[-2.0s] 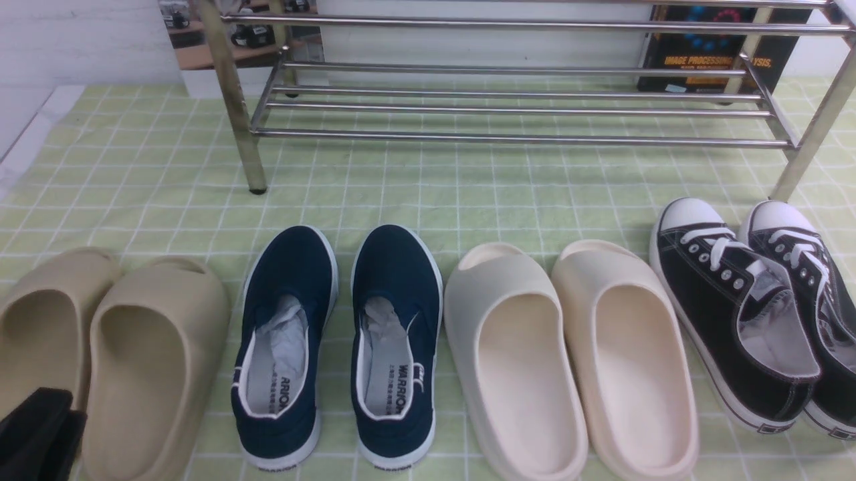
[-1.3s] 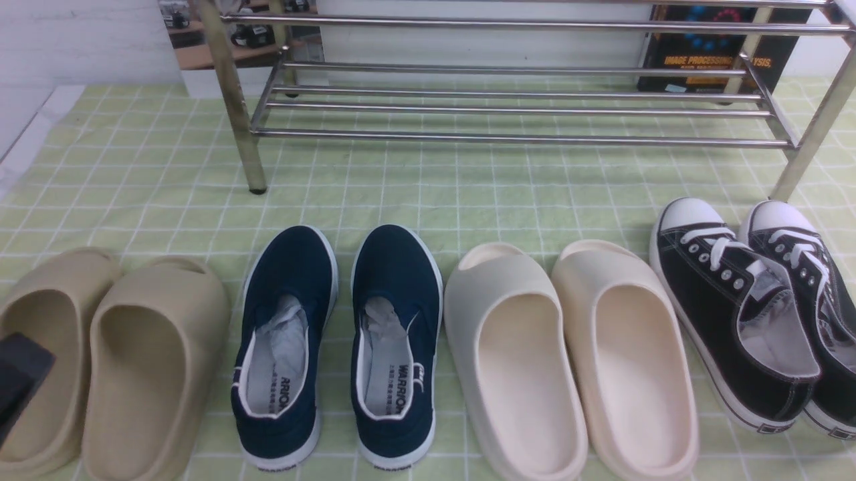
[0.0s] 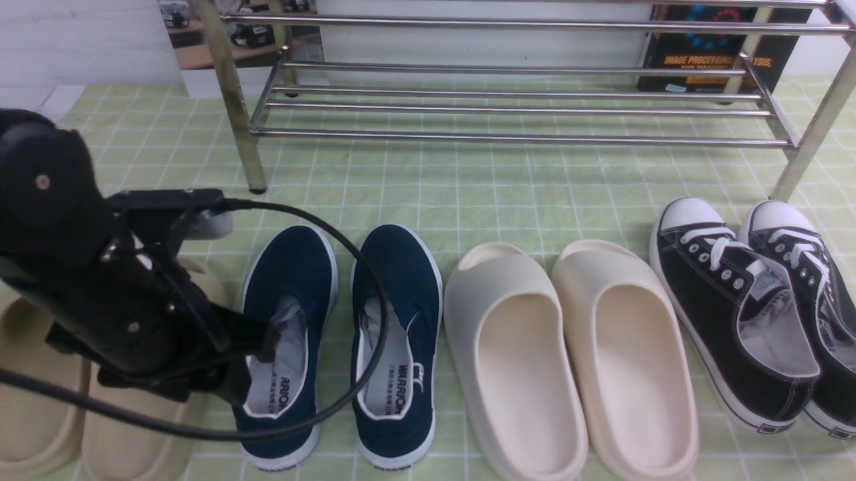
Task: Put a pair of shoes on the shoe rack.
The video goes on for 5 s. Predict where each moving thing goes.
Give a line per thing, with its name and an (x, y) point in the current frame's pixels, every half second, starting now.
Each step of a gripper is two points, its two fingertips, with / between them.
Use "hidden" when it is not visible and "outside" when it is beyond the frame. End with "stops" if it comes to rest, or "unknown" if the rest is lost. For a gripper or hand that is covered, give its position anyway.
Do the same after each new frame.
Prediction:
navy slip-on shoe: (285, 347) (283, 348) (283, 285) (319, 193) (361, 122) (347, 94) (353, 86) (351, 95) (350, 100) (349, 99) (349, 92)
robot's left gripper: (204, 385)/(254, 385) (228, 388)/(272, 386) (243, 361)/(246, 361) (282, 194)/(285, 194) (348, 141)/(350, 141) (336, 122)/(338, 121) (338, 105)/(340, 105) (321, 97)/(348, 90) (342, 100)/(342, 100) (370, 171)/(370, 171) (354, 153)/(354, 153)

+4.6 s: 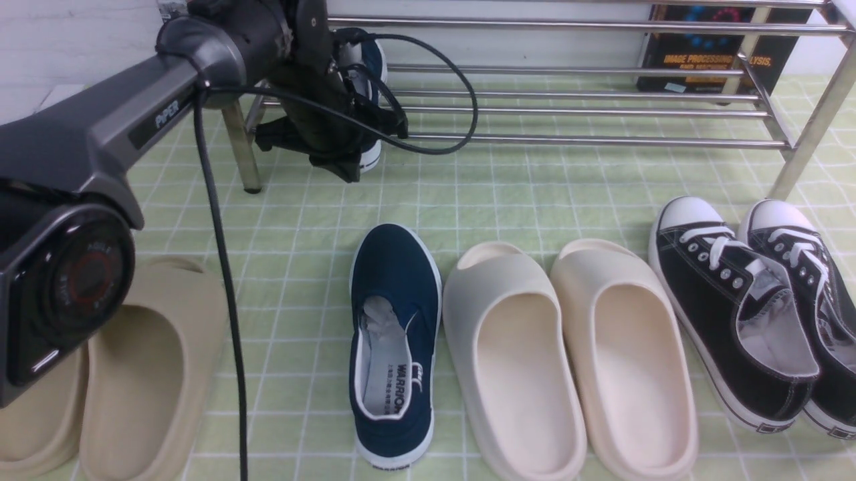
navy slip-on shoe: (396, 346) (396, 346) (396, 346) (396, 346) (396, 346) (396, 346) (393, 287) (387, 189) (423, 163) (423, 138) (424, 112)
robot's left gripper: (370, 168)/(370, 168) (354, 149)/(354, 149) (291, 104)/(291, 104) (262, 249)/(262, 249) (339, 351)/(349, 351) (346, 410)/(394, 408) (368, 392)/(370, 392) (358, 238)/(360, 238) (411, 203)/(412, 203) (417, 161)/(419, 161) (405, 156)/(406, 156)

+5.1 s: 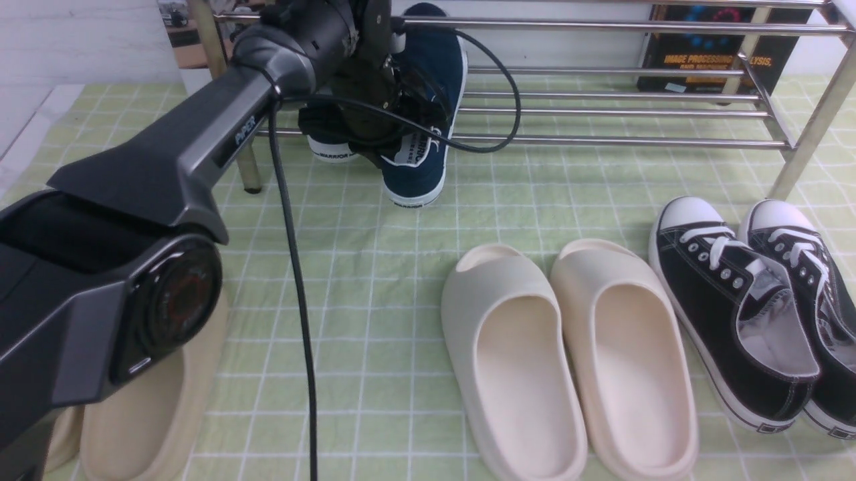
navy slip-on shoe: (424, 107) (427, 115) (427, 116) (427, 116) (430, 112) (434, 104) (437, 92) stops
robot's left gripper: (406, 155)/(407, 154) (408, 138)/(417, 137) (388, 94)/(404, 92) (407, 60)/(419, 59) (444, 215)/(444, 215) (425, 152)/(425, 152) (437, 131)/(437, 131) outside outside outside outside

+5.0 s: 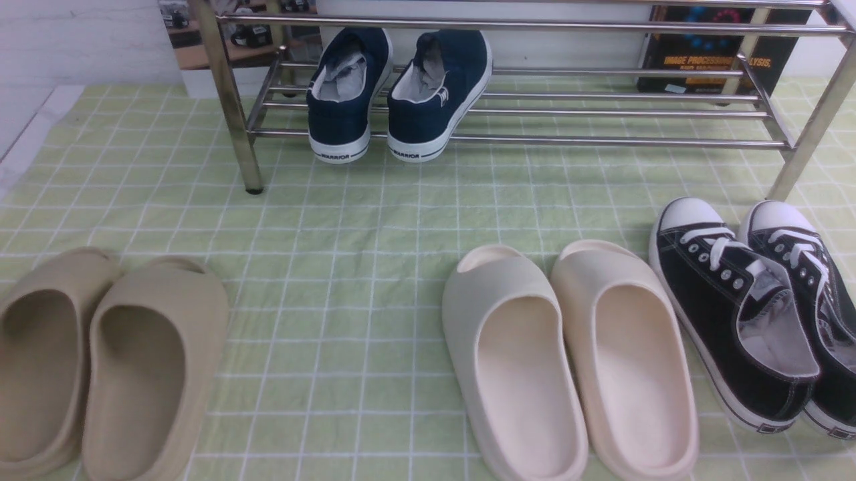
robot's left gripper: outside outside (11, 415)/(11, 415) (39, 459)/(39, 459) (43, 480)/(43, 480) (36, 480)/(36, 480) stops

